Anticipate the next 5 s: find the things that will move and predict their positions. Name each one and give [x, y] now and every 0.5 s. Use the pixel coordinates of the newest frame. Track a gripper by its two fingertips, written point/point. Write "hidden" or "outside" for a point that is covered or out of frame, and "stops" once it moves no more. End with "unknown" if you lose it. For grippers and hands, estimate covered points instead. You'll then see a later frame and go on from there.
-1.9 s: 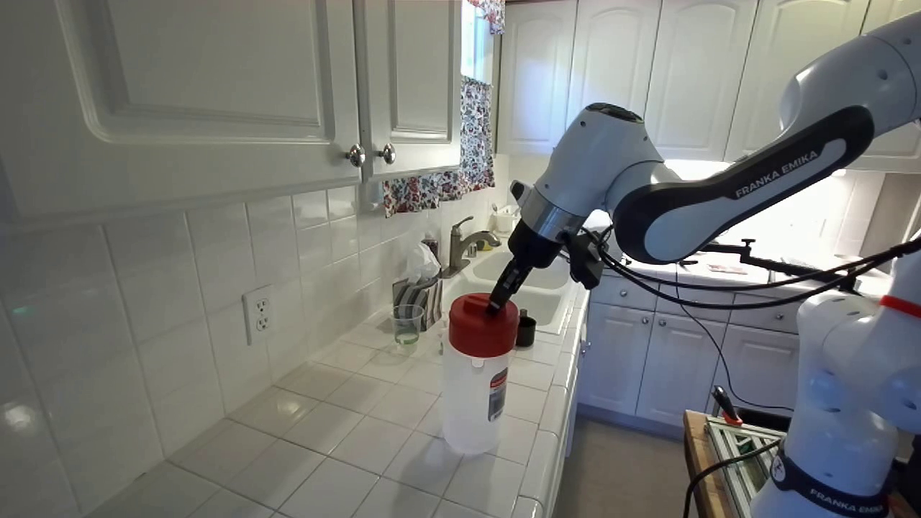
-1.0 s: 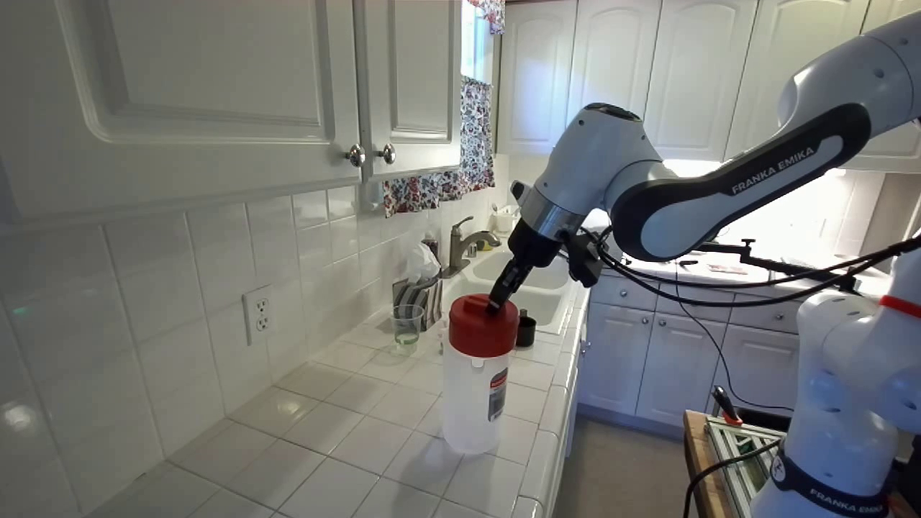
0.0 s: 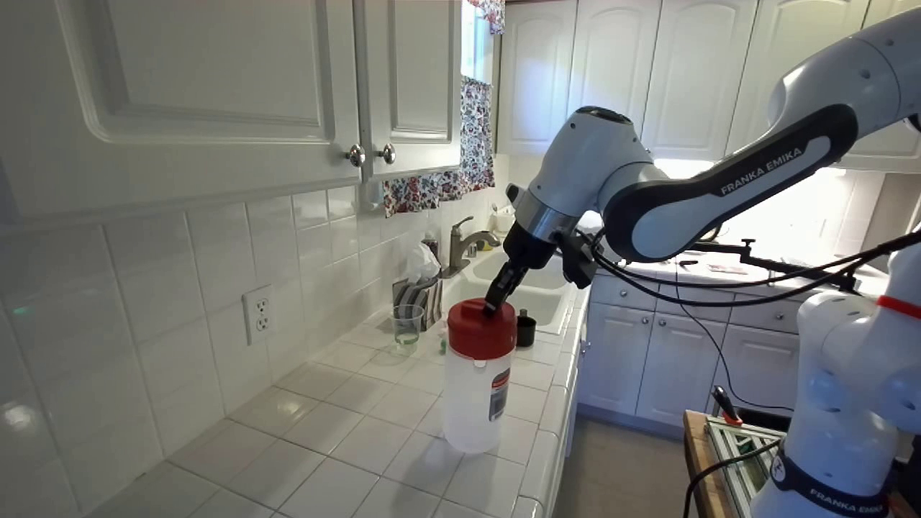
gripper: [492, 307]/[486, 314] [488, 307]/[482, 314] [487, 307]/[481, 315] [486, 307]/[480, 315] [484, 305]/[478, 312] [482, 306]/[476, 314] [477, 303]/[471, 311] [476, 302]/[470, 310] [475, 296]/[469, 304] stops

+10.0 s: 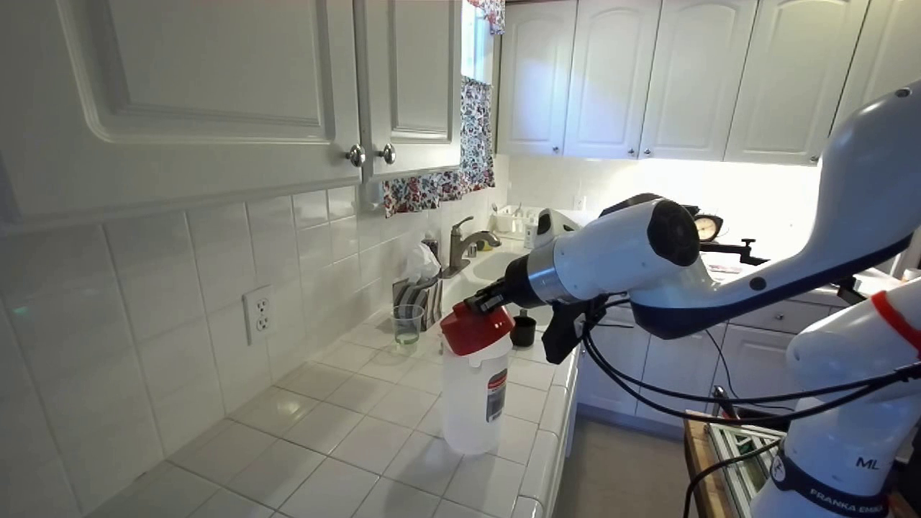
gripper: [477, 296]/[466, 304] [478, 305]/[468, 313] [473, 310]/[464, 319] [470, 312]/[463, 320] [474, 316]/[468, 325] [486, 321]/[480, 330] [498, 319]/[492, 328] [501, 316]/[495, 324] [498, 313]/[491, 321] stops

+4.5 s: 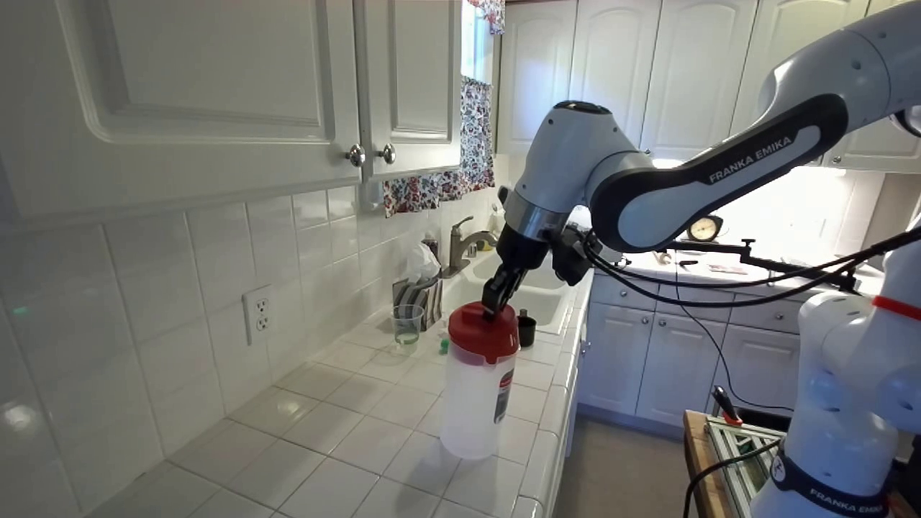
gripper: [494, 311]/[487, 319] [492, 310]/[485, 317] [489, 306]/[481, 314] [488, 306]/[480, 314] [484, 309]/[475, 316] [480, 308]/[471, 315] [478, 305]/[469, 312] [475, 297]/[465, 305] [475, 306]/[465, 315] [491, 311]/[466, 333] [495, 305]/[468, 327]

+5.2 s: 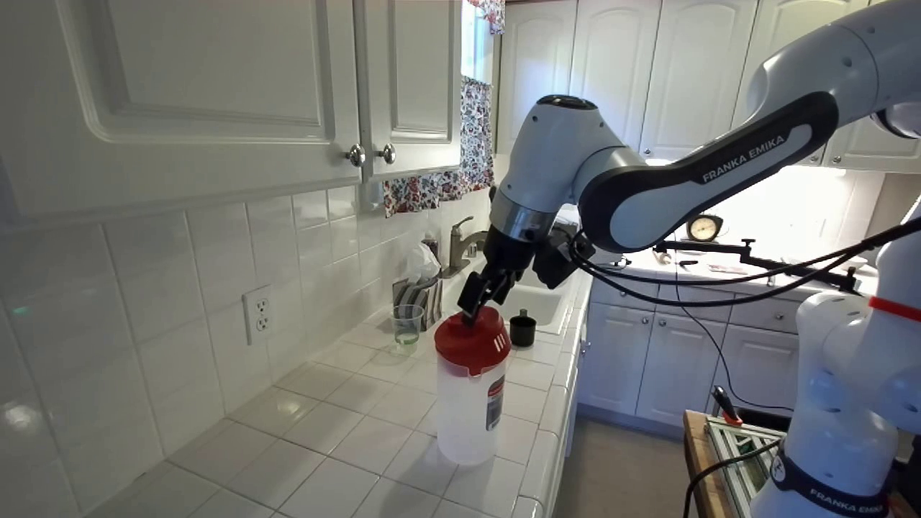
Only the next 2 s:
gripper: [495, 301]/[467, 322] [496, 298]/[467, 318] [505, 293]/[478, 314] [510, 282]/[484, 303] [511, 278]/[486, 298]

